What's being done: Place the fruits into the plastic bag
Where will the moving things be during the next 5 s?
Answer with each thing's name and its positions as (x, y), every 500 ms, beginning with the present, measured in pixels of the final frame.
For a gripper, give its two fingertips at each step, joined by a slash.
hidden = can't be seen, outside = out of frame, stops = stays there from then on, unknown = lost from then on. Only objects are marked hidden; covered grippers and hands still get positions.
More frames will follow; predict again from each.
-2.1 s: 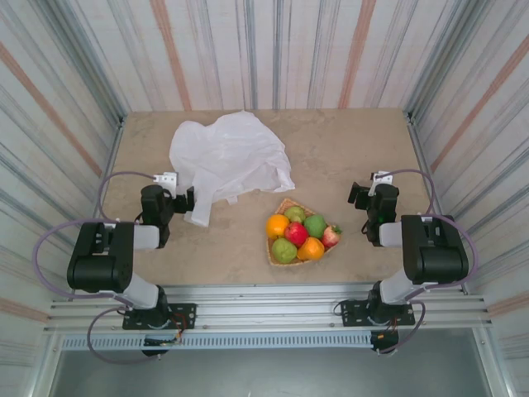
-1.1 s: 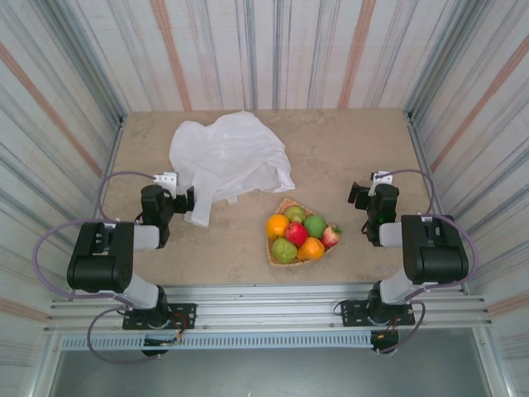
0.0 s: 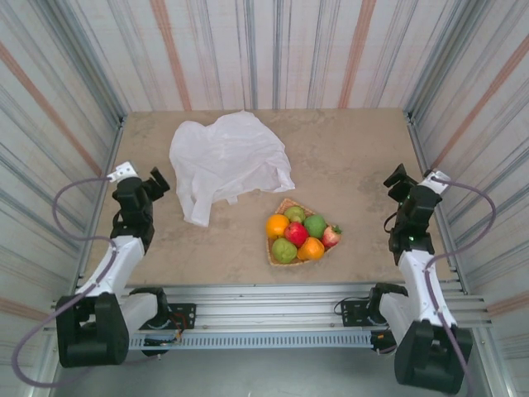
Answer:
white plastic bag: (228, 160) (228, 160) (228, 160) (229, 159) (233, 157) (238, 155) (240, 154) (240, 155) (240, 159) (238, 171) (238, 169)
robot's left gripper: (129, 184)/(156, 170) (165, 196)/(188, 181) (185, 211)/(213, 207) (201, 207)/(208, 207) (182, 194)/(210, 190) (224, 161)/(251, 169) (234, 153)/(251, 159) (240, 151)/(252, 155) (248, 145)/(248, 145) (239, 139)/(239, 139) (241, 148)/(241, 148)
robot's right gripper: (400, 166)/(426, 184) (338, 155)/(364, 160) (281, 177)/(305, 171) (285, 176)/(291, 175) (286, 142)/(286, 142) (286, 138)/(286, 138) (286, 143)/(286, 143) (283, 138)/(283, 137) (287, 126)/(296, 122) (280, 144)/(303, 134) (297, 176)/(322, 169)

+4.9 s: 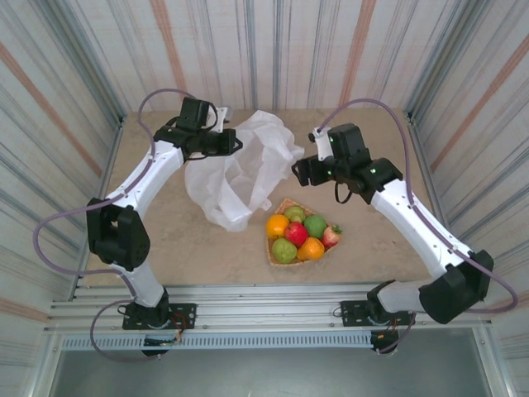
white plastic bag: (241, 169) (230, 170) (231, 172) (231, 173) (231, 173) (231, 173) (237, 172) (242, 171) (245, 171) (240, 173) (239, 171)
red apple: (296, 233) (296, 233) (296, 233) (296, 233) (296, 232) (297, 232) (280, 211) (264, 191) (250, 173) (243, 168) (233, 177)
robot's right gripper: (294, 169)/(319, 161) (294, 194)/(318, 186) (287, 224)/(306, 207) (291, 237)/(309, 215) (290, 240)/(303, 222) (291, 238)/(300, 225) (269, 211)/(278, 197) (248, 189)/(261, 179) (242, 175)/(256, 170) (234, 166)/(250, 165) (233, 167)/(254, 166)

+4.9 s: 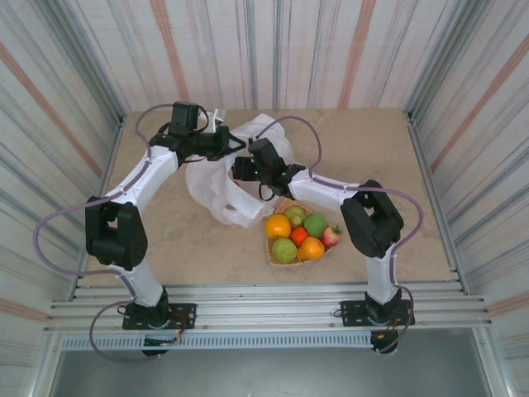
red apple: (235, 177) (226, 179) stops
orange: (278, 226) (278, 226) hidden hidden hidden hidden hidden hidden (268, 204) (254, 190) (244, 182)
robot's right gripper: (233, 165)/(254, 165) (244, 175)/(264, 169) (257, 204)/(276, 191) (269, 230)/(292, 213) (263, 236)/(286, 218) (267, 239)/(288, 219) (270, 236)/(286, 220) (264, 229)/(282, 213) (264, 211)/(284, 199) (245, 197)/(264, 188) (237, 187)/(256, 179)

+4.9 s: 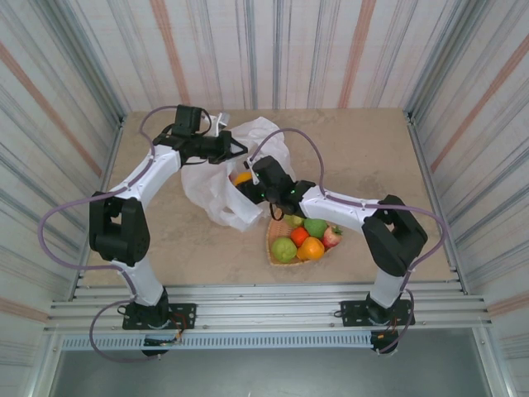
orange: (244, 182) hidden hidden hidden hidden (249, 172) stops
robot's right gripper: (237, 189)/(256, 181) (241, 182)/(261, 176) (240, 175)/(260, 175) (239, 164)/(262, 169) (238, 173)/(262, 174) (247, 191)/(269, 184) (262, 209)/(282, 196) (274, 245)/(291, 226) (276, 261)/(292, 238) (276, 260)/(289, 239) (274, 254)/(284, 239)

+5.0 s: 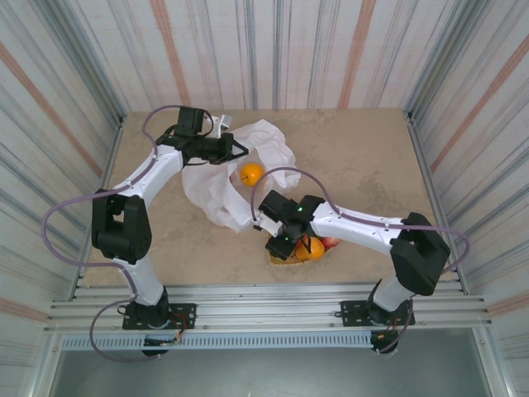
orange: (251, 174) (251, 174) (251, 174) (251, 172) (249, 168) (249, 160) stops
bumpy green guava: (281, 247) (268, 222) (256, 198) (246, 185) (241, 182) hidden (237, 185) stops
robot's right gripper: (274, 254)/(284, 239) (265, 218)/(277, 205) (250, 198)/(264, 190) (236, 187)/(250, 183) (230, 185)/(247, 182) (227, 181)/(247, 179) (236, 186)/(257, 180) (254, 195)/(275, 183) (276, 211)/(298, 197) (285, 230)/(308, 214) (284, 226)/(305, 208)

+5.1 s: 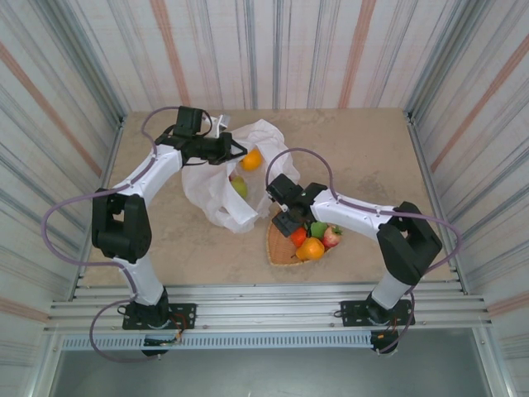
light green pear: hidden hidden hidden (275, 203) (260, 193) (246, 185) (242, 179) (243, 180) (246, 183) (249, 186) (255, 187)
robot's right gripper: (284, 226)/(304, 208) (284, 223)/(300, 208) (285, 222)/(297, 210) (272, 210)/(284, 199) (252, 198)/(265, 186) (240, 189)/(253, 180) (236, 180)/(250, 174) (234, 177)/(253, 172) (236, 180)/(257, 173) (242, 207)/(259, 197) (241, 225)/(252, 213)

